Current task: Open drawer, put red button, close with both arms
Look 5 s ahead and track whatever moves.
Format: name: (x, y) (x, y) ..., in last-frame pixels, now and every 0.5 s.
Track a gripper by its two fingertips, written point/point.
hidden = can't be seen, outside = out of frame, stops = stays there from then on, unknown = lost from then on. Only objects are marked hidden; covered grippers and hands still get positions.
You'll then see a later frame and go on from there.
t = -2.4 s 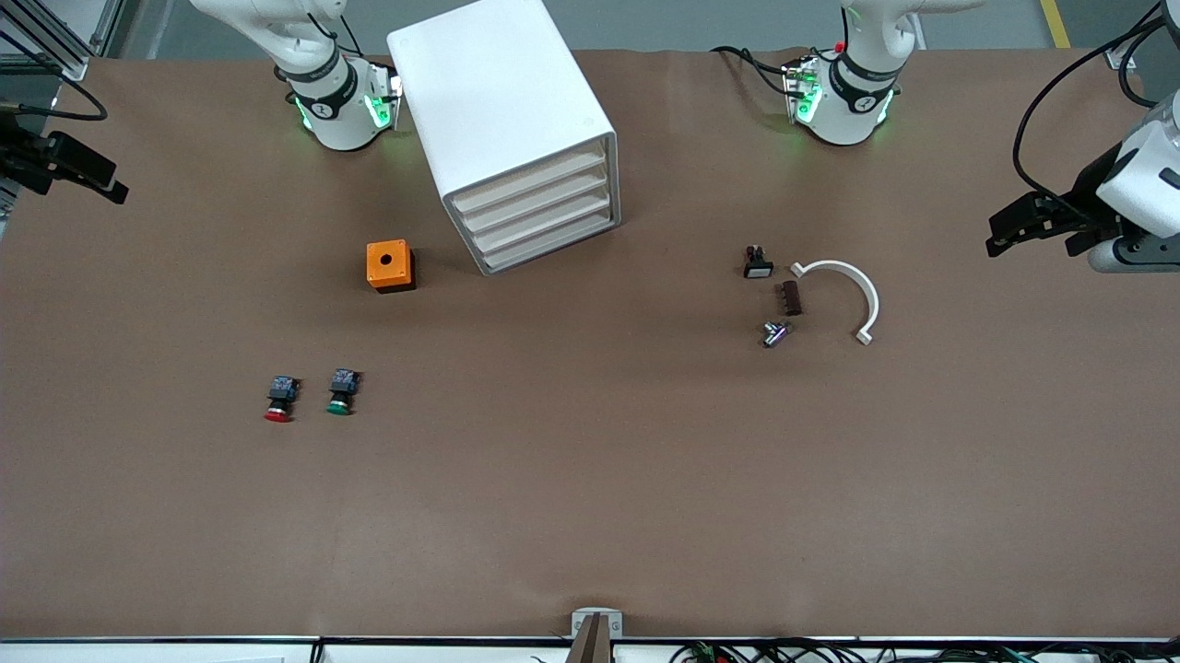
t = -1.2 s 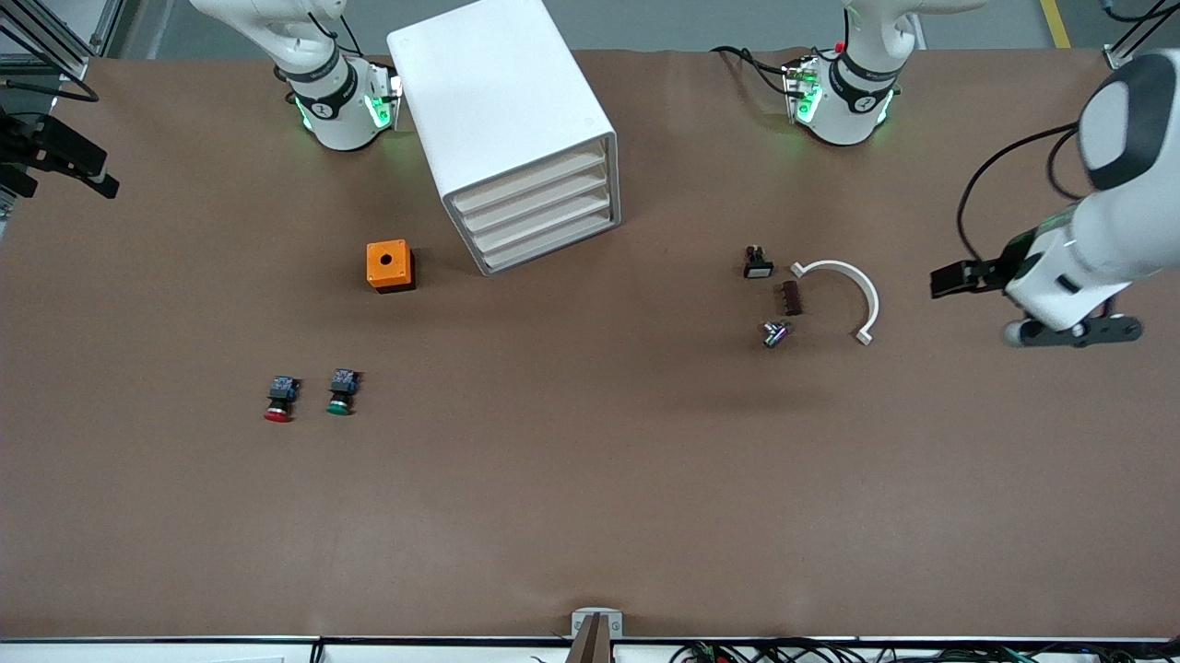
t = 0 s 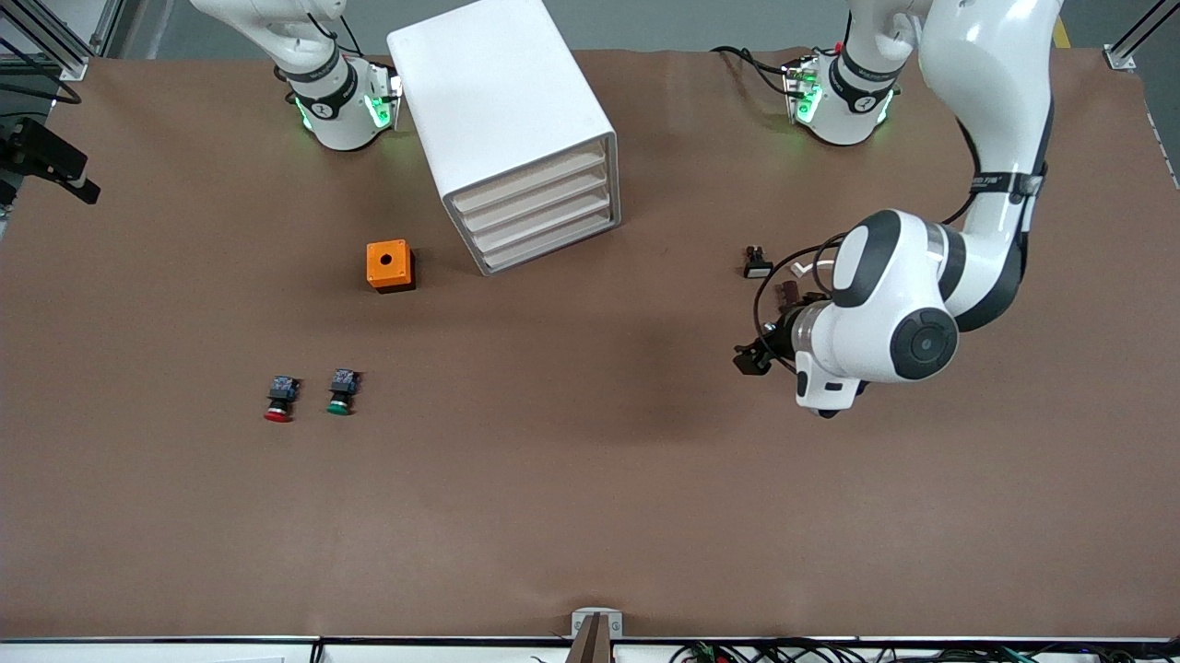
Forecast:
white cabinet drawer: (505, 134) (505, 134) (505, 134) (505, 134) (505, 134) (505, 134) (505, 134) (505, 134) (505, 134) (509, 142) (520, 165)
robot's left gripper: (739, 350)/(779, 314) (681, 343)/(705, 295) (651, 309)/(660, 260) (628, 285)/(628, 245) (599, 256)/(597, 220) (584, 221)/(583, 198) (581, 211)/(579, 189) (577, 188)/(576, 170) (578, 182)/(578, 175) (580, 184)/(579, 179) (593, 210)/(592, 205)
robot's right gripper: (14, 198)/(94, 197) (26, 195)/(104, 193) (27, 195)/(106, 193) (28, 195)/(106, 193) (28, 195)/(107, 193) (29, 199)/(107, 197) (28, 200)/(106, 199) (27, 201)/(105, 200) (37, 212)/(113, 211) (59, 242)/(133, 239) (35, 239)/(112, 228)

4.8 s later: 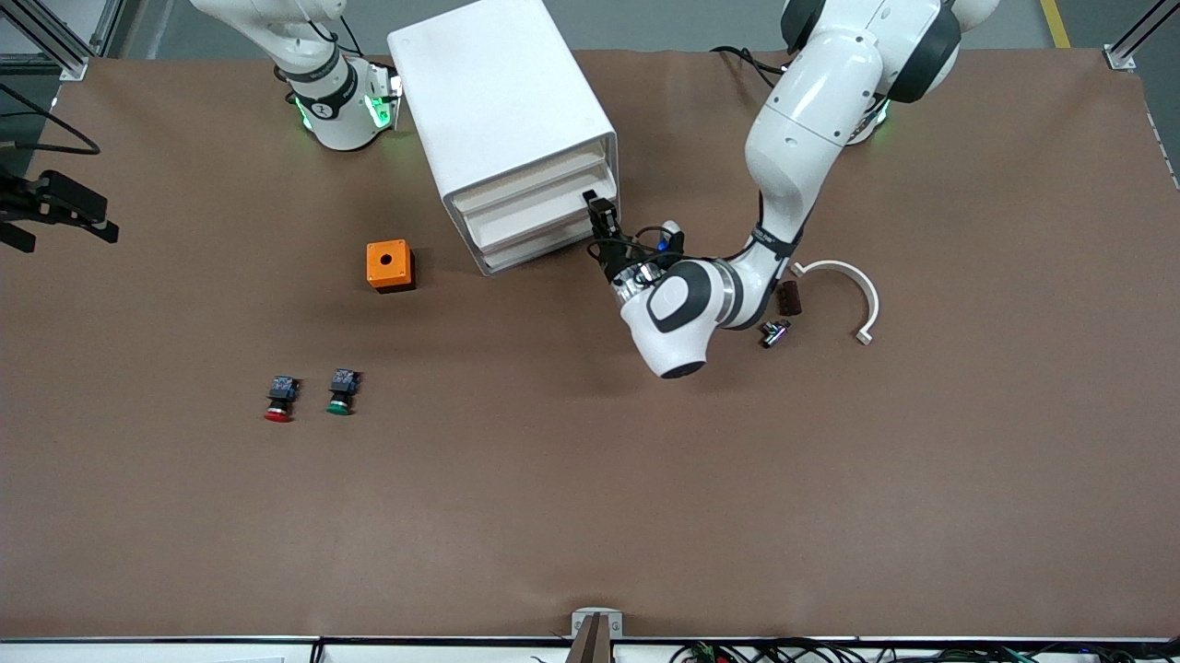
white cabinet drawer: (514, 153) (528, 182) (541, 209) (549, 225) stops
red push button: (280, 398) (280, 398) (280, 398) (280, 398) (280, 398) (280, 398) (280, 398) (280, 398) (282, 398) (308, 364) (334, 331)
robot's left gripper: (587, 197)/(586, 192) (600, 225)/(600, 220) (611, 253)/(610, 248) (622, 270)/(622, 264) (627, 281)/(628, 261) (654, 310)/(666, 268) (702, 343)/(732, 297) (753, 378)/(793, 342) (769, 409)/(810, 375) (779, 419)/(823, 387) (766, 415)/(811, 385)
robot's right gripper: (34, 244)/(111, 235) (59, 248)/(131, 241) (116, 298)/(179, 296) (181, 335)/(235, 338) (232, 365)/(280, 372) (254, 383)/(299, 390) (256, 386)/(301, 394) (260, 384)/(303, 392) (278, 383)/(297, 387) (265, 367)/(286, 371) (310, 308)/(333, 316)

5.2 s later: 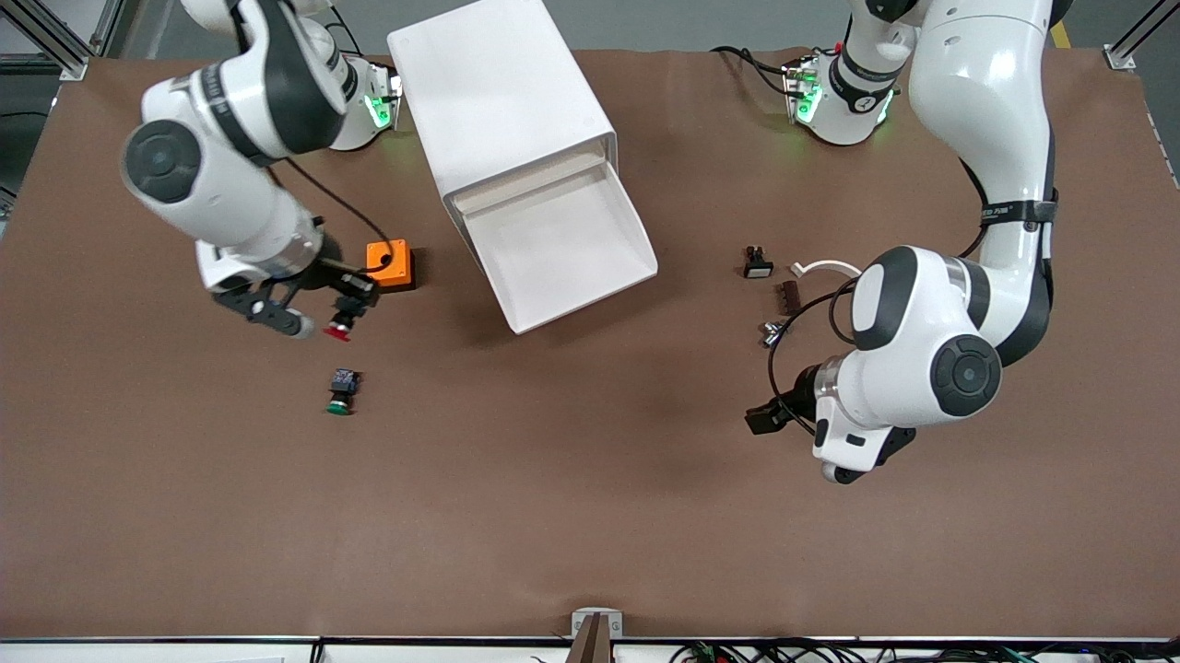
red push button: (345, 317) (430, 284) (500, 252) (542, 251) (563, 251) stops
robot's left gripper: (752, 416)/(799, 387) (741, 416)/(788, 388) (736, 420)/(784, 392) (741, 420)/(790, 393) (737, 418)/(786, 392) (736, 418)/(785, 391) (730, 415)/(780, 389) (716, 409)/(767, 385) (674, 393)/(726, 373) (644, 376)/(697, 358) (610, 352)/(661, 334)
robot's right gripper: (350, 290)/(372, 299) (437, 258)/(458, 270) (504, 231)/(524, 244) (556, 227)/(574, 241) (568, 232)/(586, 246) (574, 232)/(592, 245) (564, 223)/(606, 250) (509, 237)/(562, 260) (409, 268)/(470, 284) (217, 283)/(286, 287) (77, 261)/(148, 260)

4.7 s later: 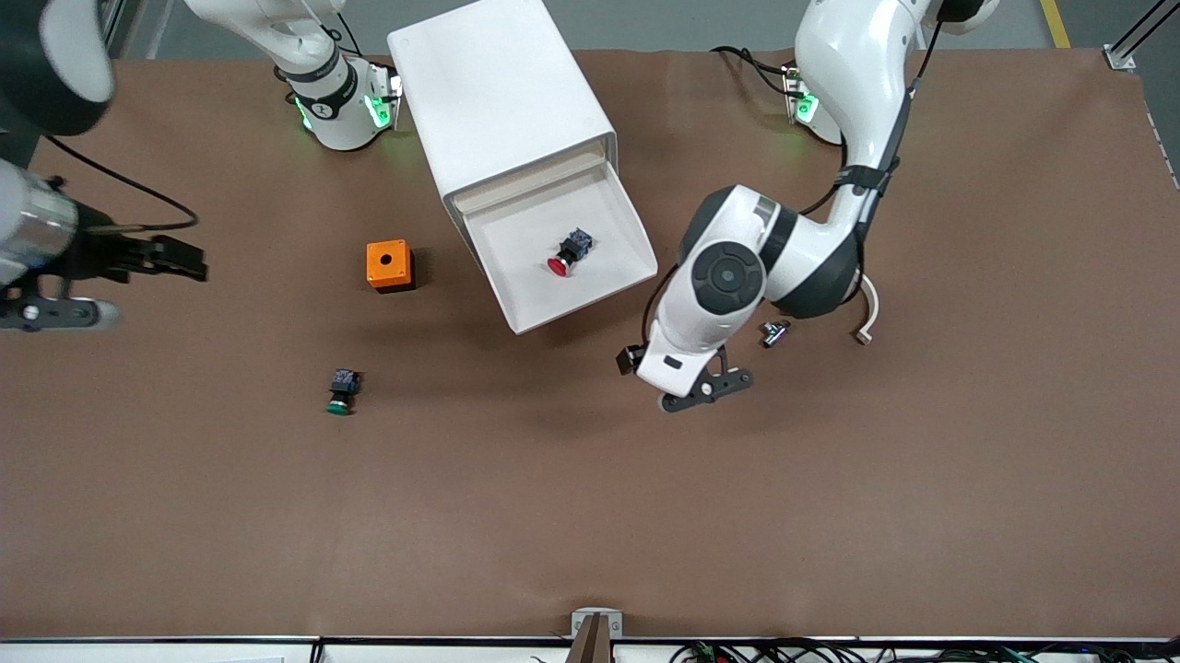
white cabinet drawer: (551, 230) (551, 230) (544, 216) (528, 182) (512, 149) (505, 134) stops
robot's left gripper: (634, 367)/(687, 351) (597, 339)/(648, 322) (576, 313)/(626, 300) (551, 280)/(601, 271) (540, 249)/(588, 244) (535, 235)/(582, 231) (532, 230)/(580, 227) (531, 225)/(578, 223) (539, 248)/(587, 242) (599, 319)/(650, 302) (721, 375)/(766, 342)
robot's right gripper: (130, 274)/(202, 273) (62, 252)/(136, 255) (19, 223)/(95, 230) (23, 218)/(98, 222) (50, 203)/(123, 206) (76, 190)/(148, 190) (81, 190)/(153, 190) (79, 190)/(151, 190) (67, 193)/(139, 194) stops

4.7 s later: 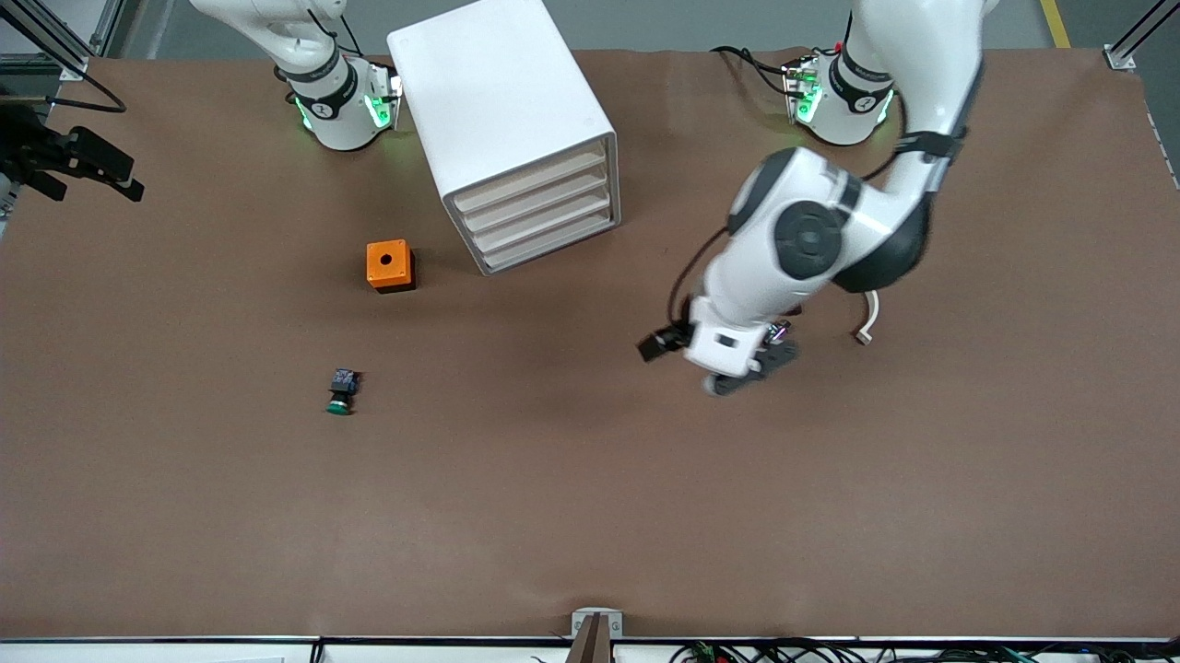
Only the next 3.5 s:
robot's left gripper: (652, 354)/(701, 330) (763, 386)/(805, 350) (826, 352)/(881, 334) (938, 310)/(1001, 305) (970, 278)/(1036, 275) (998, 270)/(1067, 266) (1012, 257)/(1085, 253) (1005, 246)/(1080, 243)

